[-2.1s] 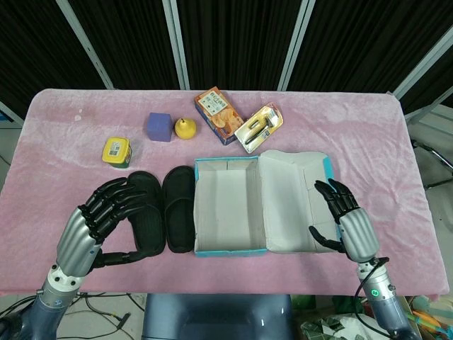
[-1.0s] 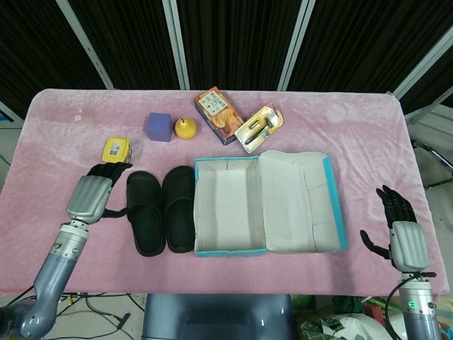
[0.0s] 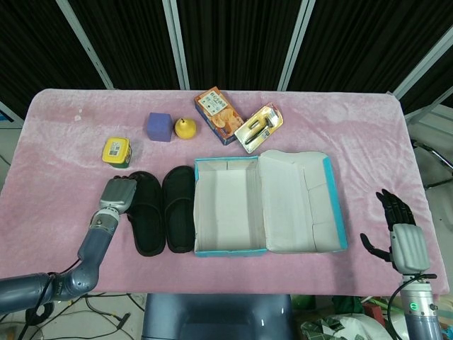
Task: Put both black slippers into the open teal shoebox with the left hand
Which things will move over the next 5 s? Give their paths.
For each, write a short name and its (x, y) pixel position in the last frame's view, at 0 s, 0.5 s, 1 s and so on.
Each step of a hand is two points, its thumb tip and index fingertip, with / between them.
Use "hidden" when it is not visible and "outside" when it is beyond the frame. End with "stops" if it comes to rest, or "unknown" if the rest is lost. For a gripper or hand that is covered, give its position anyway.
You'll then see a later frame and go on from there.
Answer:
black slipper: (146, 213) (146, 213) (145, 213) (147, 208) (180, 197) (228, 183) (248, 196) (249, 201) (251, 207) (251, 214) (252, 213)
open teal shoebox: (268, 204) (268, 204) (268, 204) (268, 204) (268, 204) (268, 204) (268, 204) (268, 205) (270, 208) (273, 215) (272, 214)
left robot hand: (144, 205)/(143, 178) (143, 205)/(142, 183) (141, 203)/(140, 183) (142, 200)/(141, 172) (174, 194)/(174, 158) (220, 183)/(222, 144) (243, 197)/(243, 157) (244, 199)/(245, 162) (244, 205)/(251, 169) (244, 208)/(255, 174) (252, 210)/(257, 167)

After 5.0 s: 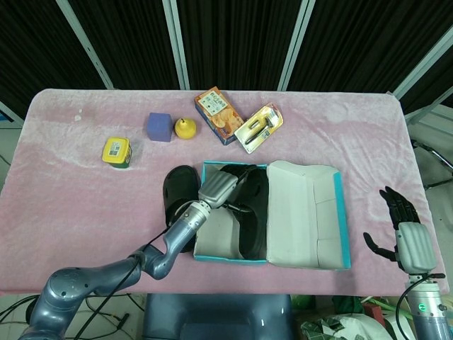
left robot hand: (252, 210)/(257, 167) (241, 209)/(250, 166) (232, 213)/(250, 172) (236, 214)/(253, 184) (243, 217)/(258, 196) (247, 220)/(260, 201) (249, 221)/(262, 201) (247, 228)/(260, 185) (207, 206)/(216, 160) (178, 200)/(178, 158) (181, 201)/(186, 168)

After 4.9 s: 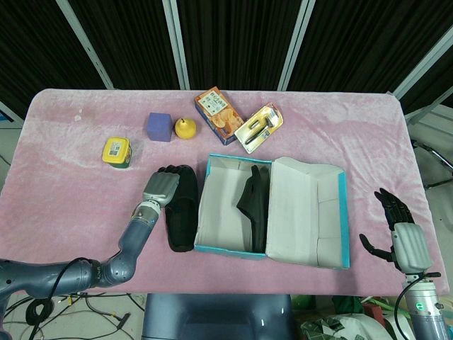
black slipper: (180, 209) (181, 209) (182, 211) (178, 206) (178, 197) (214, 194) (232, 195) (234, 204) (230, 208) (225, 211) (233, 211)
left robot hand: (181, 200)/(185, 168) (182, 202)/(188, 171) (182, 203)/(187, 176) (177, 197)/(178, 172) (174, 188)/(177, 153) (209, 188)/(213, 151) (227, 192)/(233, 154) (230, 203)/(239, 167) (227, 206)/(235, 172) (224, 210)/(231, 175) (236, 210)/(240, 169)

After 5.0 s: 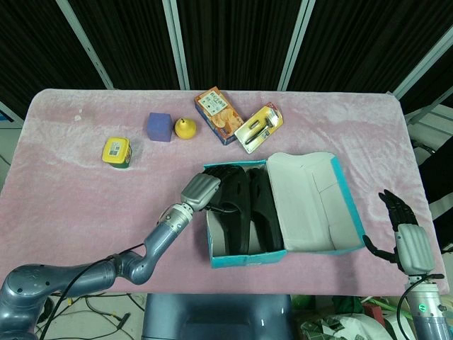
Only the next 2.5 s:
left robot hand: (236, 210)/(240, 169) (235, 208)/(236, 166) (236, 212)/(235, 174) (241, 222)/(241, 190) (243, 220)/(240, 190) (208, 208)/(207, 168)

